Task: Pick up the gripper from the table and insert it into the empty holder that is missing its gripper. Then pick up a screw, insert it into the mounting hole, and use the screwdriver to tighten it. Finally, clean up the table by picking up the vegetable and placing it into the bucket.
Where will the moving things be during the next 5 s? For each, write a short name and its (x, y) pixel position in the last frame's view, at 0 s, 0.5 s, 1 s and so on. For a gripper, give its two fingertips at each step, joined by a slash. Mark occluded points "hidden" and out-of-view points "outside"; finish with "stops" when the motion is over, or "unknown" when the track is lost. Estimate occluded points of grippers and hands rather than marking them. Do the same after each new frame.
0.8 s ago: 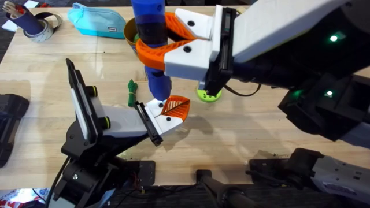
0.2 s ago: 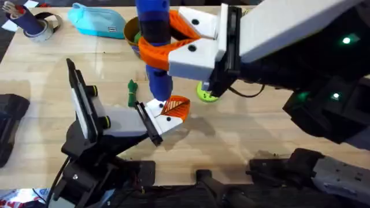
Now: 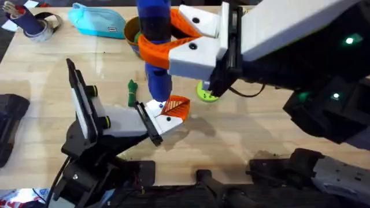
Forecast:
blue electric screwdriver: (157, 43) (157, 44) (154, 46) (151, 51) (150, 43) (180, 28) (214, 30) (245, 51) (252, 66) (246, 74) (244, 77)
robot's right gripper: (140, 33)/(140, 32) (140, 33)/(141, 33) (138, 37)/(139, 37) (137, 40)/(137, 39) (133, 30)/(134, 29) (167, 1)/(167, 0) (207, 12)/(208, 12) (247, 34)/(248, 33) (243, 55)/(244, 54) (232, 74)/(234, 70) (229, 83)/(236, 58)

